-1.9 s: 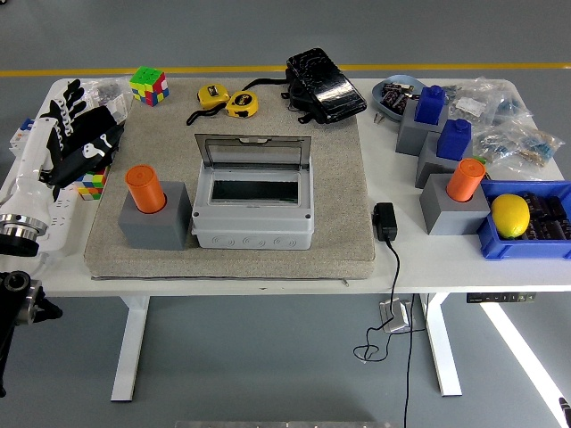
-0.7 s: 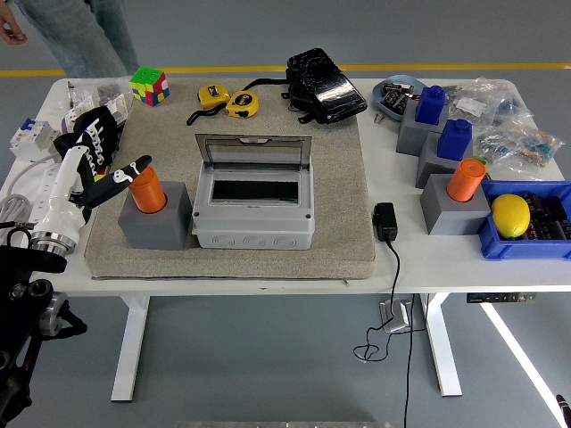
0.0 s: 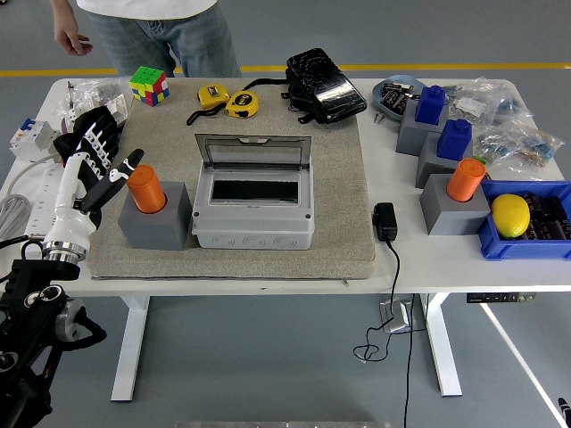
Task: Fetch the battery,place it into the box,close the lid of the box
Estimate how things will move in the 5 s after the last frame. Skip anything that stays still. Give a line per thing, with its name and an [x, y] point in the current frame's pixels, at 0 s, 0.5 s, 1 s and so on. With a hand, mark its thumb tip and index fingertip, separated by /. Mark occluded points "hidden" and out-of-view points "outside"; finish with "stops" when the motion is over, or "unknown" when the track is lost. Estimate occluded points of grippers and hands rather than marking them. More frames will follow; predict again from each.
left robot hand: [141, 151]/[103, 119] [140, 147]/[109, 118] [157, 160]/[134, 133] [168, 167]/[144, 137] [176, 178]/[144, 138] [182, 184]/[146, 138] [186, 182]/[153, 141] [186, 183]/[154, 142] [185, 182]/[156, 146] [186, 185]/[163, 160] [188, 184]/[165, 173]
human hand on the left: [89, 39]/[84, 53] [147, 29]/[147, 37] [176, 20]/[175, 29] [180, 17]/[177, 26] [175, 19]/[172, 29] [173, 18]/[170, 29] stops
human hand on the right: outside [255, 37]/[254, 45] [252, 115]/[247, 138] [252, 138]/[248, 160] stops

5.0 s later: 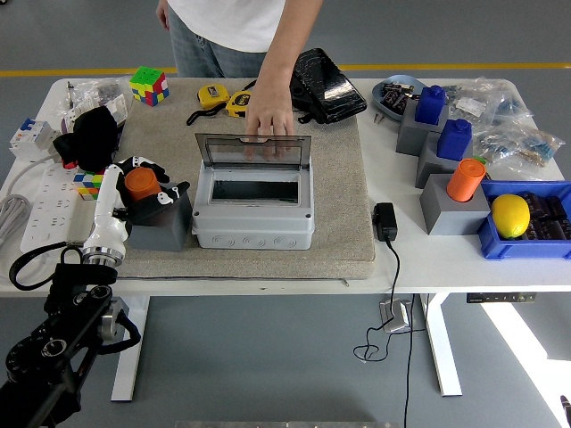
orange cylindrical battery: [146, 193] [145, 195] [145, 196] [138, 189] [111, 164] [93, 128] [126, 140] [167, 161] [205, 178] [230, 183] [248, 182]
left robot hand: [188, 184]/[165, 173] [189, 184]/[164, 177] [188, 182]/[163, 177] [181, 174]/[154, 169] [158, 145]/[127, 137] [147, 114]/[114, 101] [173, 150]/[152, 134] [211, 182]/[195, 165] [249, 199]/[233, 182] [275, 201]/[258, 184] [294, 198]/[275, 183]
right robot hand: [562, 397]/[569, 426] [562, 396]/[569, 426] [562, 396]/[569, 426] [563, 397]/[569, 426] [562, 395]/[569, 426] [564, 393]/[569, 426] [567, 392]/[569, 426] [569, 390]/[569, 426] [569, 387]/[566, 424] stops

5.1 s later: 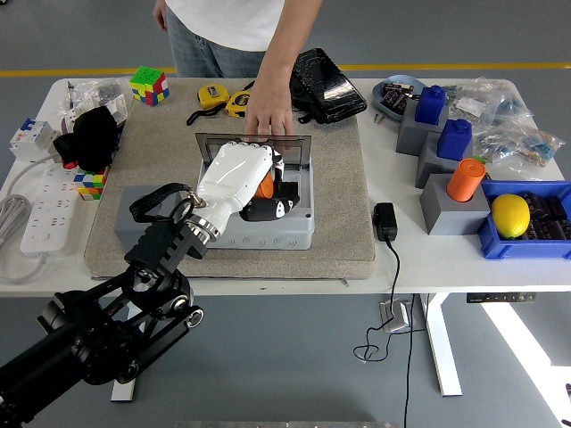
orange cylindrical battery: [252, 182] [275, 187] [286, 173] [280, 179] [277, 186] [277, 192] [252, 188] [244, 190] [244, 190] [244, 191] [256, 189]
left robot hand: [298, 198]/[278, 183] [321, 205]/[302, 192] [333, 192]/[314, 178] [327, 197]/[307, 185] [322, 203]/[304, 190] [329, 216]/[304, 196] [336, 204]/[306, 180] [357, 169]/[335, 119] [324, 103]/[292, 13] [281, 67]/[269, 12] [290, 66]/[271, 9]
human hand on the left: [167, 19]/[165, 30] [167, 19]/[165, 30] [167, 19]/[165, 30] [167, 19]/[165, 30] [167, 20]/[165, 31] [167, 20]/[165, 31] [167, 19]/[165, 30] [167, 20]/[165, 31] [217, 59]/[202, 87] [263, 128]/[255, 150] [264, 128]/[257, 150]
human hand on the right: [251, 138]/[248, 160] [251, 138]/[248, 160] [251, 138]/[248, 160] [251, 138]/[248, 160] [251, 138]/[248, 160] [250, 139]/[247, 160] [251, 137]/[248, 159] [251, 137]/[248, 159] [277, 111]/[282, 134] [277, 194]/[219, 202] [268, 185]/[260, 206]

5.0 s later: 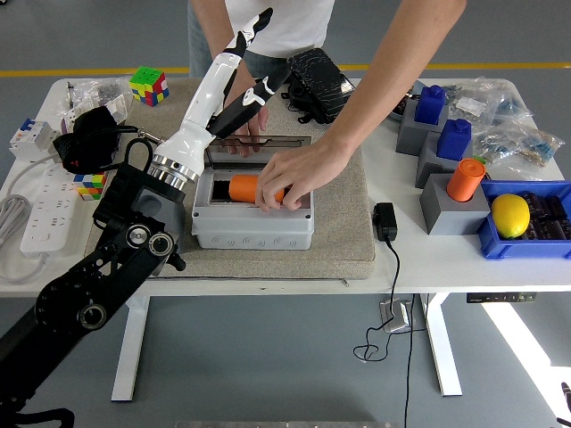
orange cylindrical battery: [256, 189] [268, 199] stops
tinted transparent box lid: [254, 152] [254, 152] [254, 152] [254, 152] [254, 152] [254, 154] [254, 172] [254, 184] stops
left robot hand: [290, 66]/[271, 9] [301, 89]/[276, 34] [288, 119]/[263, 80] [262, 134]/[237, 107] [258, 134]/[233, 111] [259, 137]/[235, 121] [255, 159]/[231, 149] [237, 148]/[217, 138] [165, 86]/[170, 70] [59, 87]/[80, 35] [1, 152]/[3, 42]
human hand on the left: [264, 128]/[257, 150] [262, 116]/[251, 136] [173, 40]/[163, 48] outside outside outside outside outside outside outside outside
human hand on the right: [268, 185]/[260, 206] [270, 116]/[267, 140] [250, 135]/[249, 157] [249, 134]/[249, 157] [250, 134]/[251, 157] [248, 135]/[251, 158] [249, 136]/[251, 158] [225, 111]/[231, 128] [191, 77]/[200, 82] outside outside

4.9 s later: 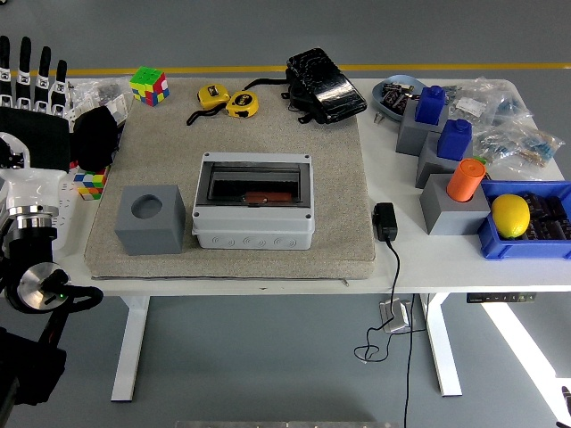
left robot hand: [2, 150]/[4, 37] [0, 162]/[0, 61] [20, 79]/[54, 91] [21, 93]/[39, 99] outside [9, 160]/[0, 103] [2, 139]/[1, 90] [0, 168]/[0, 90] [0, 168]/[0, 93] [0, 116]/[3, 98] [29, 109]/[10, 100]

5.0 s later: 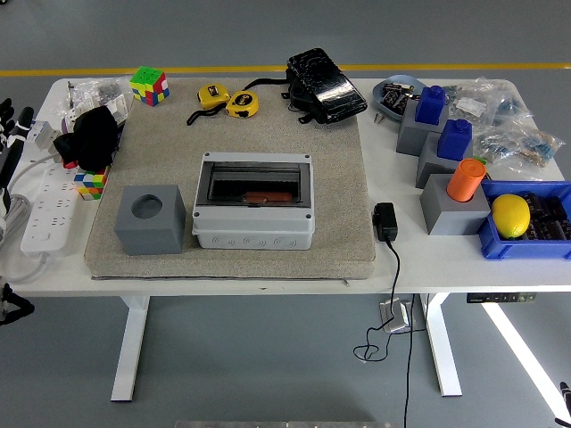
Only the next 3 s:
left robot hand: [29, 109]/[10, 100] [18, 105]/[16, 109] [23, 108]/[18, 112] [23, 105]/[20, 109] [16, 105]/[20, 104] [23, 104]/[16, 94] [54, 123]/[7, 90]

